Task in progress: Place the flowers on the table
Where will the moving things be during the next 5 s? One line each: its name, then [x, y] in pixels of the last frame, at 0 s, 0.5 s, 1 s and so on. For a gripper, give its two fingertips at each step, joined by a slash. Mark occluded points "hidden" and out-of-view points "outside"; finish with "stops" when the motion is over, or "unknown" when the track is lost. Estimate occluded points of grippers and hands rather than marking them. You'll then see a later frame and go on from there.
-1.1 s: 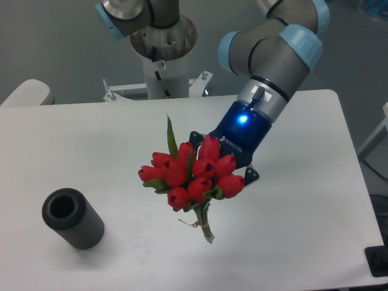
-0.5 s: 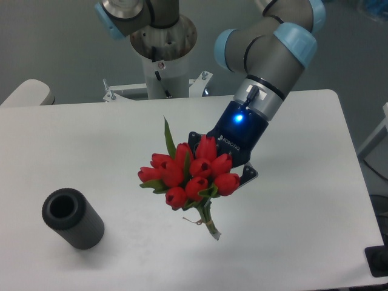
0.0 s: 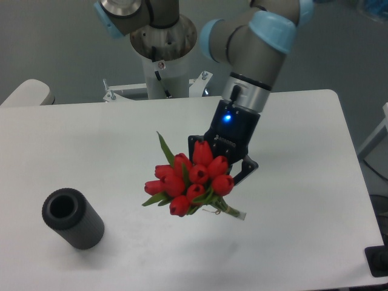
red tulip bouquet: [190, 182] [182, 178] [184, 168] [183, 167] [184, 169] [186, 177] [187, 185] stops
gripper: [213, 203]/[197, 194] [200, 188]/[189, 181] [206, 172]/[197, 165] [197, 169]/[190, 161] [196, 171]/[190, 162] [198, 180]/[192, 171] [206, 191]/[190, 168] [223, 217]/[202, 195] [225, 235]/[199, 210] [241, 235]/[204, 212] [237, 236]/[201, 213]

